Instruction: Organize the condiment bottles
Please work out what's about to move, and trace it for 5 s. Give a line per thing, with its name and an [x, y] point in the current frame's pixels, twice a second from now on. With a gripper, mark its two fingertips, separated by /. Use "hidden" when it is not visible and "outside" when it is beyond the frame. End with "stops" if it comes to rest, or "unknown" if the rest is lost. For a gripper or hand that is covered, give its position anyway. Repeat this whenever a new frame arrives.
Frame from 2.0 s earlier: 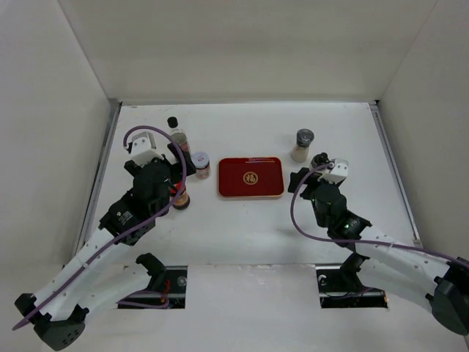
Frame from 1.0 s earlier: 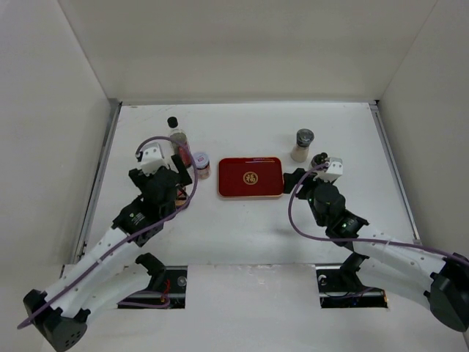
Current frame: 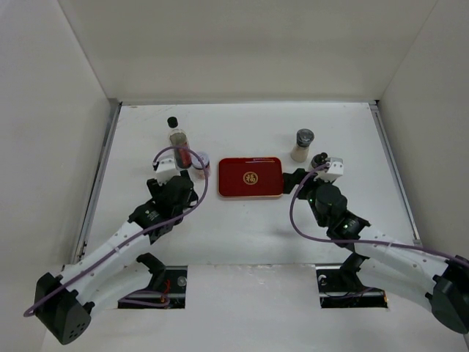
red-lidded sauce jar: hidden [234, 167] [234, 156] stops
robot's left gripper: [167, 191]/[186, 186] [219, 161]/[239, 161] [223, 153]/[241, 154] [226, 150]/[243, 150] [211, 143]/[238, 142] [189, 165]/[213, 162] [191, 162]/[212, 159] [193, 165]/[209, 162] [226, 178]/[243, 180] [250, 159]/[267, 162] [248, 156]/[264, 157]
robot's right gripper: [284, 173]/[307, 175] [284, 173]/[307, 175] [285, 173]/[308, 175] [286, 173]/[309, 175] [286, 173]/[309, 175] [285, 174]/[308, 176] [284, 175]/[307, 177] [283, 175]/[307, 177] [285, 173]/[308, 175] [302, 168]/[324, 175] [303, 167]/[325, 175]

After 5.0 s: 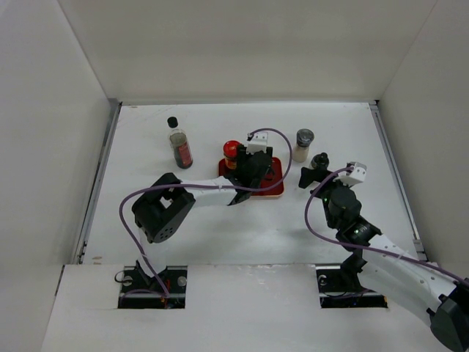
grey-capped grinder: [302, 145] [302, 145] [302, 145] [302, 145] [302, 145] [302, 145] [273, 155] [272, 159] stops
robot's left gripper: [248, 155]/[264, 157] [245, 151]/[269, 152] [259, 140]/[272, 141] [214, 174]/[223, 175] [196, 196]/[206, 196] [195, 196]/[207, 195] [193, 191]/[206, 190] [193, 190]/[207, 189] stops
robot's right gripper: [303, 167]/[325, 175] [306, 168]/[323, 174] [314, 168]/[320, 170] [298, 134]/[323, 139] [295, 139]/[319, 141] [297, 139]/[314, 140] [269, 146]/[286, 144] [266, 152]/[286, 150] [292, 146]/[318, 149] [312, 160]/[336, 166] [313, 162]/[330, 166]

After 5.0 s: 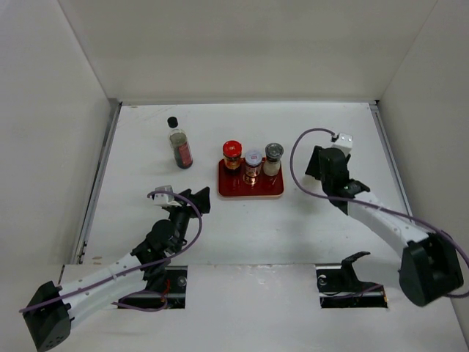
black-capped white shaker: [316, 171] [271, 183] [265, 180] stops
tall bottle with red label: [180, 144] [180, 144] [180, 144] [180, 144] [180, 144] [180, 144] [180, 144] [180, 144] [197, 149] [224, 175] [234, 172]
robot's left gripper: [190, 188]/[207, 187] [187, 192]/[205, 189] [174, 166]/[198, 157] [161, 140]/[183, 131] [169, 129]/[185, 124] [169, 125]/[178, 122] [166, 123]/[177, 120] [167, 122]/[175, 120] [182, 127]/[192, 126] [215, 146]/[226, 147] [230, 146]/[239, 147]
robot's right gripper: [312, 162]/[329, 166] [267, 177]/[283, 176] [257, 174]/[274, 172] [251, 171]/[276, 167] [260, 168]/[285, 164] [261, 167]/[286, 164] [260, 167]/[284, 163] [262, 167]/[287, 164] [270, 165]/[294, 163] [274, 162]/[298, 162] [274, 161]/[299, 161]

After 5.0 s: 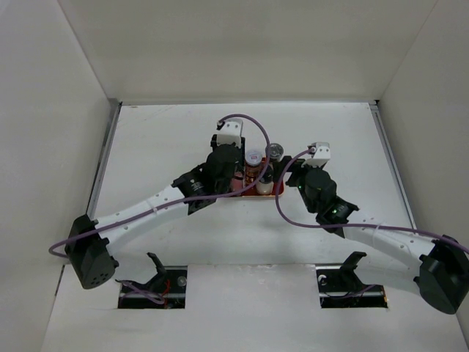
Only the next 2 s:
robot's left gripper: [230, 146]/[240, 148] [222, 145]/[246, 147] [175, 156]/[204, 150] [159, 189]/[181, 174] [161, 189]/[183, 174]
robot's right gripper: [275, 161]/[299, 161] [276, 161]/[300, 161] [312, 159]/[322, 163] [319, 155]/[335, 169] [318, 156]/[334, 170]

